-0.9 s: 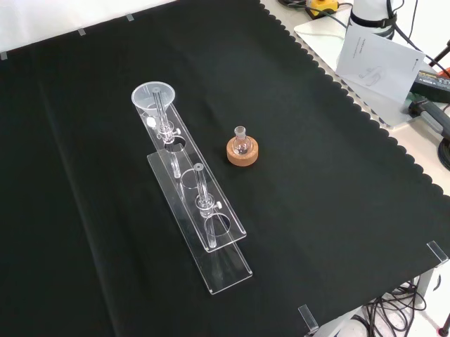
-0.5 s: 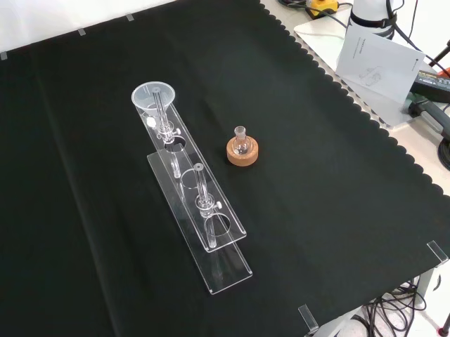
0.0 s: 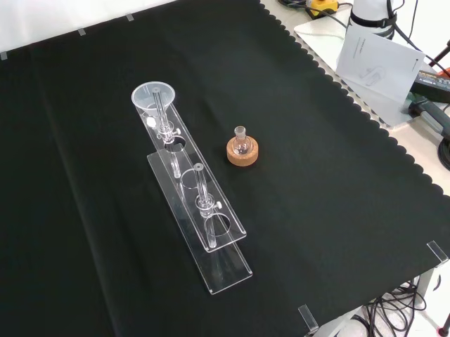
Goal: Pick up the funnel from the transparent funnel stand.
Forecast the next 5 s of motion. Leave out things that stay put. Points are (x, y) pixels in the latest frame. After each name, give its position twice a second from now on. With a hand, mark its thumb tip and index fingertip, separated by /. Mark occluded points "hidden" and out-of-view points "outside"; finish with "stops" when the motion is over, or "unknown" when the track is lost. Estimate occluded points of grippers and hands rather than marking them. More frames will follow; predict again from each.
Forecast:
white robot hand: outside outside outside outside (193, 53)/(128, 38) (189, 78)/(123, 67) (186, 90)/(118, 82) (184, 94)/(115, 88) (181, 98)/(112, 94) (188, 112)/(119, 108) (186, 103)/(117, 101)

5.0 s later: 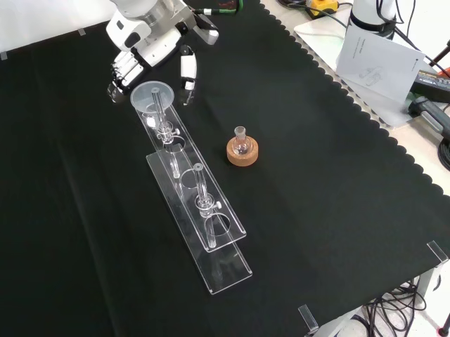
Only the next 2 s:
translucent plastic funnel: (152, 100) (152, 100) (153, 89) (155, 77) (155, 69)
white robot hand: (186, 103)/(117, 101) (189, 111)/(121, 113) (186, 101)/(123, 99) (182, 91)/(125, 86) (180, 86)/(127, 77)

